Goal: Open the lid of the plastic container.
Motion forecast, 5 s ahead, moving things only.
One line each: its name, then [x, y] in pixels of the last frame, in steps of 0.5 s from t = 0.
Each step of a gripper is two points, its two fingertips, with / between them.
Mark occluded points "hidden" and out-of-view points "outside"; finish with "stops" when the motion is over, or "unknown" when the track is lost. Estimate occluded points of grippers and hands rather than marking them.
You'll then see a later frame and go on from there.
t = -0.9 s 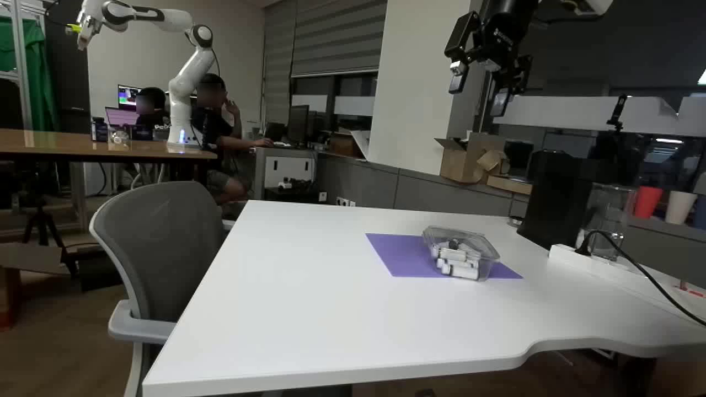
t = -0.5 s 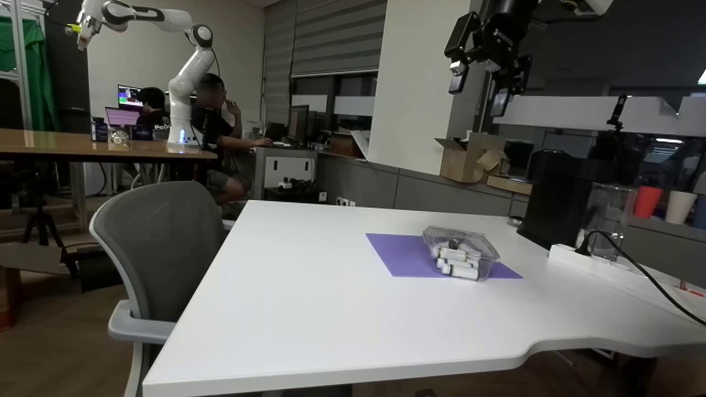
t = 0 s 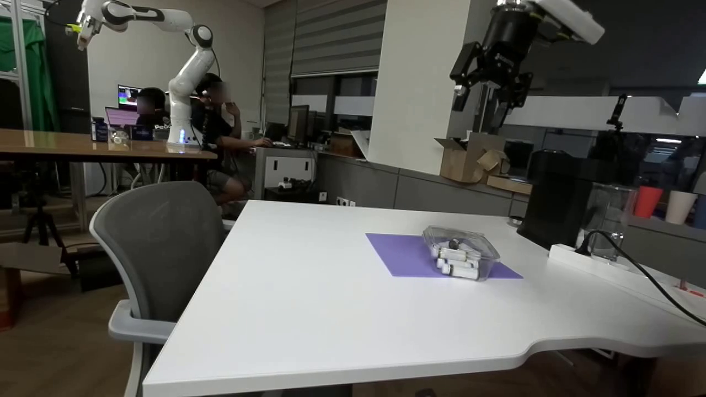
clear plastic container lid: [460, 240] [460, 240] [460, 240] [460, 240] [460, 240] [460, 240] [460, 240] [461, 238] [463, 228] [441, 210] [403, 218]
gripper: [494, 126]/[460, 112] [522, 168]/[489, 162] [520, 187]/[488, 180] [514, 192]/[485, 183] [518, 210]/[495, 199] [502, 232]/[482, 219] [487, 237]/[469, 221] [484, 233]/[467, 214] [480, 222]/[466, 197] [457, 185]/[451, 152] [414, 173]/[410, 137]

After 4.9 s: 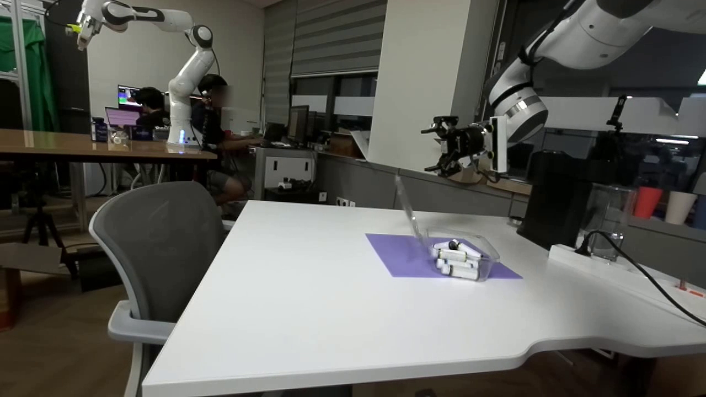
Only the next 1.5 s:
clear plastic container lid: [409, 208] [386, 246] stops
gripper: [427, 170]/[424, 135] [403, 189]/[395, 155] [438, 165]/[424, 138] [466, 143]/[448, 125]

